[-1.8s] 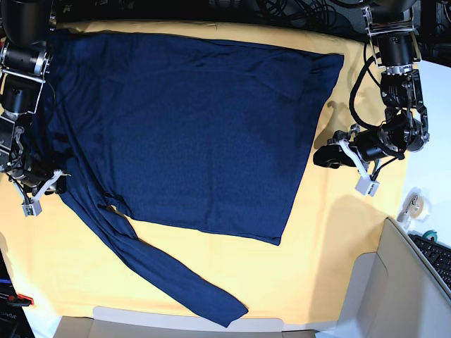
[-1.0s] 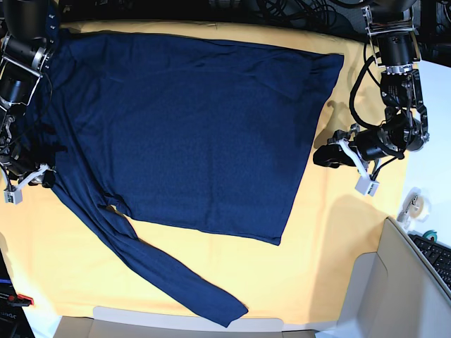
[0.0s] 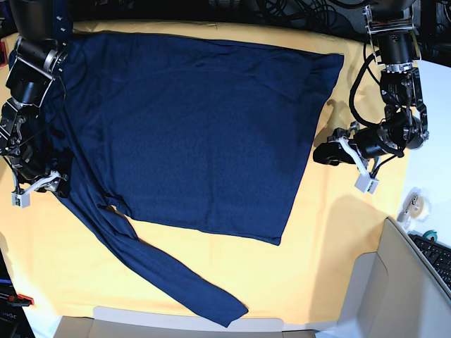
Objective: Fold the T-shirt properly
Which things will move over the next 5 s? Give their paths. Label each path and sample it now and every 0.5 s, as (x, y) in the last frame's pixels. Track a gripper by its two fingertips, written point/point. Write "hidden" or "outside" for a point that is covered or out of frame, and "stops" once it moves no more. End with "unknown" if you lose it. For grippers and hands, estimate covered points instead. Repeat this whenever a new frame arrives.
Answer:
navy long-sleeved T-shirt: (178, 139) (178, 139) (178, 139) (178, 139) (178, 139) (178, 139) (178, 139) (177, 137) (171, 125) (168, 118) (167, 114)
robot's left gripper: (324, 155)/(316, 153) (324, 155)/(316, 153) (322, 184)/(315, 184) (286, 214)/(276, 215) (311, 218)/(301, 221) (279, 217)/(269, 220) (272, 222)/(270, 223) (281, 226)/(281, 226) (322, 193)/(321, 193) (320, 172)/(320, 172) (319, 152)/(319, 152)
robot's right gripper: (71, 187)/(53, 183) (71, 185)/(69, 185) (76, 183)/(75, 183) (76, 182)/(75, 182) (76, 182)/(75, 182) (76, 181)/(75, 181) (76, 181)/(76, 181) (78, 178)/(77, 178) (63, 171)/(63, 171) (39, 149)/(39, 149) (47, 128)/(46, 128)

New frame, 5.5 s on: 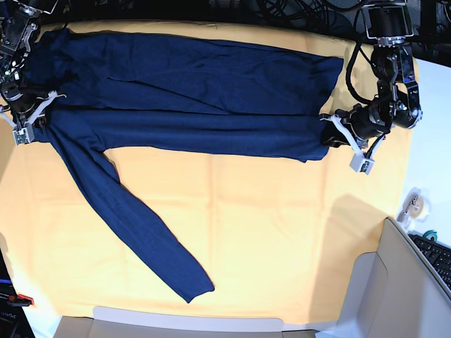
navy long-sleeved T-shirt: (166, 111) (166, 111) (166, 111) (166, 111) (166, 111) (166, 111) (166, 111) (166, 109) (169, 104) (170, 102) (171, 100)
robot's left gripper: (323, 141)/(320, 140) (332, 141)/(323, 139) (358, 145)/(349, 144) (356, 144)/(348, 143) (352, 144)/(343, 143) (352, 143)/(343, 142) (351, 143)/(343, 142) (351, 143)/(343, 142) (351, 143)/(343, 143) (351, 143)/(342, 143) (346, 142)/(338, 141)
robot's right gripper: (49, 117)/(44, 118) (56, 118)/(40, 121) (34, 164)/(17, 166) (82, 199)/(63, 199) (104, 197)/(87, 194) (117, 200)/(100, 197) (110, 196)/(110, 196) (99, 185)/(99, 185) (114, 130)/(114, 130) (137, 100)/(137, 100) (174, 78)/(174, 79)

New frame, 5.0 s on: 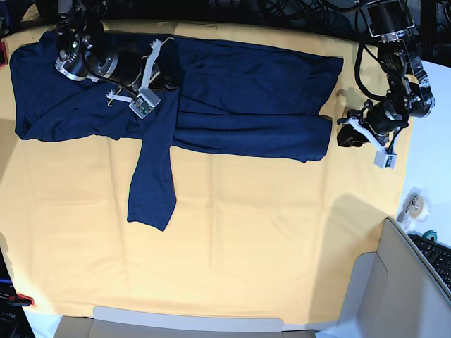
robot's left gripper: (346, 142)/(338, 141) (344, 142)/(336, 141) (342, 140)/(333, 140) (342, 137)/(333, 136) (342, 137)/(333, 137) (341, 137)/(333, 137) (342, 138)/(333, 137) (345, 139)/(336, 138) (366, 142)/(358, 142) stops
robot's right gripper: (174, 78)/(174, 79) (185, 61)/(174, 74) (166, 133)/(142, 144) (139, 179)/(125, 169) (142, 199)/(133, 185) (154, 208)/(142, 193) (166, 199)/(166, 199) (255, 160)/(255, 160) (300, 105)/(300, 105) (311, 91)/(310, 92) (317, 86)/(302, 106)

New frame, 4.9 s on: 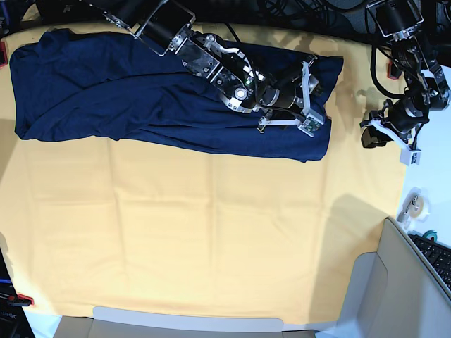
robot's left gripper: (369, 142)/(361, 143) (374, 141)/(365, 141) (366, 113)/(354, 111) (347, 114)/(335, 112) (339, 117)/(333, 117) (352, 121)/(347, 123) (330, 110)/(325, 111) (332, 105)/(325, 106) (316, 109)/(306, 107) (304, 109)/(295, 107) (291, 106)/(280, 100)
robot's right gripper: (311, 86)/(299, 101) (292, 133)/(270, 158) (161, 163)/(134, 170) (74, 157)/(51, 149) (69, 152)/(47, 144) (70, 153)/(48, 144) (70, 153)/(48, 144) (71, 149)/(50, 140) stops

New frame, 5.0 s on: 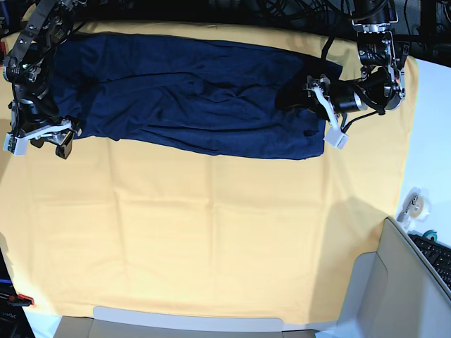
navy long-sleeved T-shirt: (171, 94) (171, 94) (171, 94) (164, 94) (147, 92) (129, 90) (118, 89) stops
robot's left gripper: (291, 106)/(280, 100) (292, 106)/(281, 101) (295, 104)/(288, 102) (291, 115)/(290, 115) (232, 106)/(231, 106) (157, 107)/(156, 106) (131, 81)/(130, 80) (118, 80)/(117, 79) (115, 80)/(111, 75) (151, 123)/(139, 106) (205, 121)/(205, 121)
robot's right gripper: (71, 149)/(50, 140) (71, 149)/(50, 140) (71, 149)/(50, 140) (71, 149)/(50, 140) (63, 151)/(41, 143) (38, 144)/(17, 134) (31, 126)/(13, 114) stops

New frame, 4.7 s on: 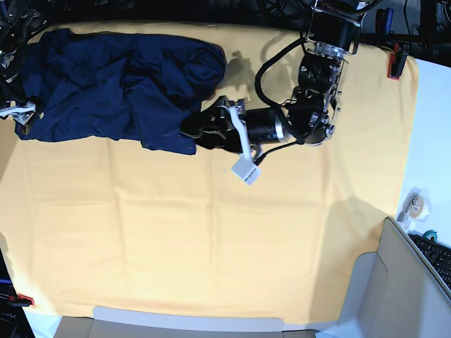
robot's left gripper: (189, 139)/(177, 125) (208, 118)/(207, 118) (200, 123)/(200, 123) (186, 125)/(186, 125) (146, 107)/(146, 107) (171, 121)/(171, 121) (182, 113)/(182, 113) (179, 109)/(179, 109) (161, 93)/(161, 93) (139, 94)/(138, 94) (126, 102)/(126, 102)
robot's right gripper: (33, 126)/(15, 114) (33, 126)/(15, 113) (34, 124)/(16, 112) (34, 123)/(16, 110) (34, 122)/(16, 110) (35, 122)/(17, 110) (38, 123)/(20, 111) (40, 122)/(21, 110) (41, 120)/(23, 108) (41, 119)/(23, 107) (59, 122)/(40, 112)

